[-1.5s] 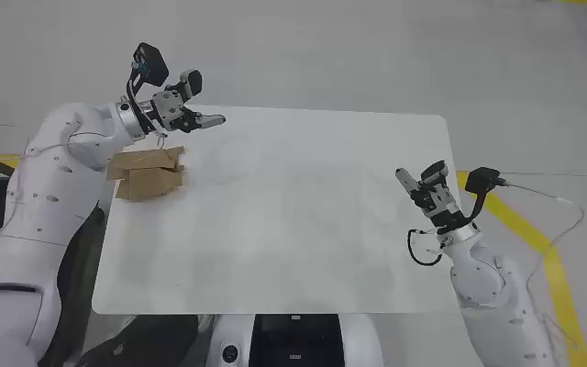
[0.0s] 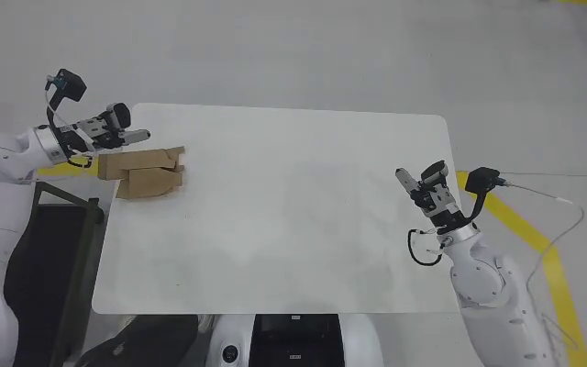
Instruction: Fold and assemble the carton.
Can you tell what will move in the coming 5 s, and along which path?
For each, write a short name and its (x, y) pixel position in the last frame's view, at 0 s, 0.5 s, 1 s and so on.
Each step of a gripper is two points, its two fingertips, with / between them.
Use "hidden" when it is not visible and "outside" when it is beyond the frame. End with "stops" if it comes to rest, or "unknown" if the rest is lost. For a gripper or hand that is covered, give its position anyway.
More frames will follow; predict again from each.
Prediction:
brown cardboard carton: (145, 172) (145, 172) (145, 172) (145, 172) (145, 172) (145, 172) (153, 168) (180, 159) (207, 151) (234, 142) (266, 155)
robot's left gripper: (128, 111)/(149, 136) (120, 115)/(142, 138) (107, 133)/(129, 146) (63, 154)/(90, 149) (80, 171)/(108, 158) (96, 170)/(115, 160) (110, 161)/(110, 161) (115, 129)/(115, 129) (151, 111)/(151, 111) (185, 114)/(185, 115) (224, 123)/(223, 124)

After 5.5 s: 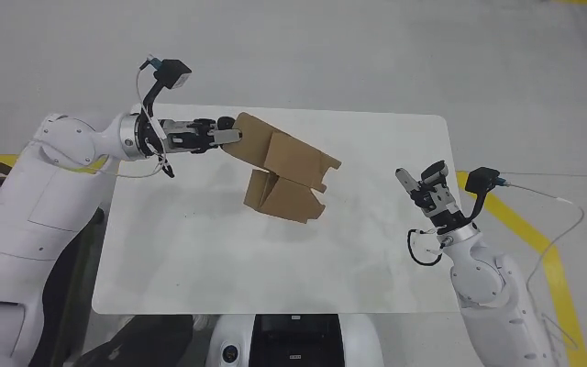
robot's right gripper: (396, 173)/(428, 162) (396, 173)/(428, 162) (392, 173)/(417, 163) (356, 208)/(357, 192) (328, 230)/(323, 207) (353, 237)/(326, 210) (352, 227)/(325, 207) (352, 232)/(317, 212) (348, 227)/(319, 212) (342, 221)/(312, 209) (359, 232)/(320, 213)

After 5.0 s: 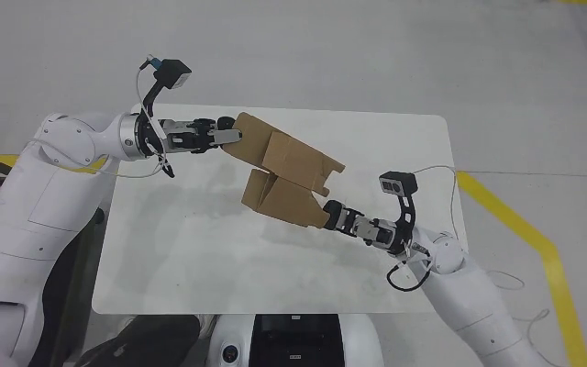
brown cardboard carton: (285, 172) (285, 172) (285, 172) (285, 172) (285, 172) (285, 172) (285, 173) (293, 178) (309, 185) (315, 188) (314, 188)
robot's left gripper: (243, 135)/(243, 135) (243, 135)/(243, 135) (243, 135)/(243, 135) (243, 135)/(243, 135) (243, 135)/(243, 135) (243, 135)/(243, 135) (244, 133)/(243, 137) (238, 126)/(229, 146) stops
robot's right gripper: (359, 230)/(321, 212) (354, 238)/(315, 219) (334, 228)/(309, 217) (331, 224)/(310, 214) (320, 218)/(306, 211) (308, 212)/(304, 210) (307, 212)/(307, 212) (320, 207)/(319, 207) (332, 205)/(332, 205) (328, 202)/(328, 201) (327, 201)/(327, 201)

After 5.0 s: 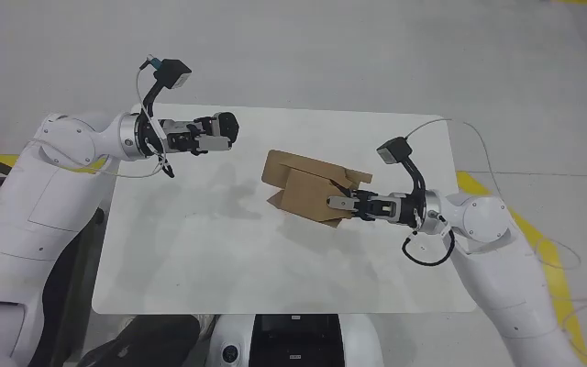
brown cardboard carton: (314, 188) (304, 187) (297, 184) (298, 176) (296, 182) (291, 183) (283, 178) stops
robot's left gripper: (238, 126)/(229, 146) (249, 150)/(235, 159) (261, 164)/(241, 162) (261, 171)/(231, 163) (264, 175)/(232, 163) (274, 185)/(245, 173) (276, 183)/(250, 169) (278, 183)/(270, 178) (279, 182)/(276, 181) stops
robot's right gripper: (327, 201)/(327, 201) (325, 200)/(324, 200) (317, 195)/(317, 195) (315, 188)/(314, 188) (312, 193)/(312, 193) (307, 187)/(307, 187) (305, 185)/(305, 185) (304, 185)/(303, 185) (304, 185)/(304, 185) (303, 189)/(303, 189) (318, 188)/(300, 190)

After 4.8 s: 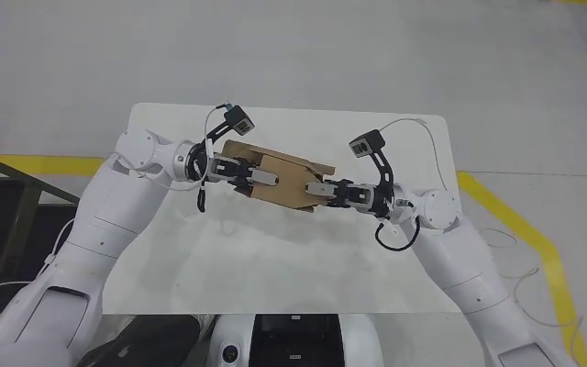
brown cardboard carton: (282, 177) (283, 176) (285, 178) (286, 178) (284, 176) (281, 171) (279, 166) (282, 164) (281, 163) (283, 173) (287, 184)
robot's left gripper: (279, 181)/(279, 181) (282, 180)/(282, 180) (288, 181)/(288, 181) (293, 186)/(293, 186) (285, 178)/(285, 177) (281, 173)/(281, 173) (281, 167)/(281, 167) (285, 170)/(285, 170) (283, 168)/(282, 168) (284, 178)/(284, 178) (285, 187)/(285, 187)
robot's right gripper: (307, 188)/(301, 188) (338, 189)/(307, 188) (340, 193)/(304, 191) (333, 190)/(300, 191) (345, 187)/(308, 188) (336, 191)/(303, 192) (317, 207)/(290, 207) (314, 206)/(286, 206) (319, 208)/(292, 209) (340, 186)/(309, 190) (349, 176)/(315, 180)

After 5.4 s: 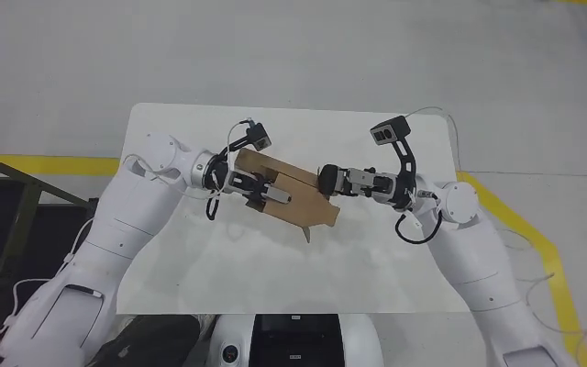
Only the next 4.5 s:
brown cardboard carton: (291, 193) (290, 206) (285, 201) (281, 176) (276, 164) (275, 164) (277, 170) (280, 173) (280, 177) (278, 182)
robot's left gripper: (291, 200)/(291, 200) (293, 207)/(293, 207) (289, 197)/(289, 197) (273, 174)/(273, 174) (264, 157)/(264, 157) (270, 164)/(270, 163) (276, 169)/(276, 169) (280, 171)/(279, 171) (282, 175)/(282, 175) (277, 173)/(277, 173)
robot's right gripper: (351, 175)/(317, 178) (345, 181)/(314, 183) (353, 172)/(320, 173) (354, 154)/(335, 160) (321, 169)/(319, 171) (311, 179)/(309, 178) (307, 186)/(306, 182) (298, 192)/(301, 186) (296, 190)/(300, 185) (328, 175)/(316, 170)

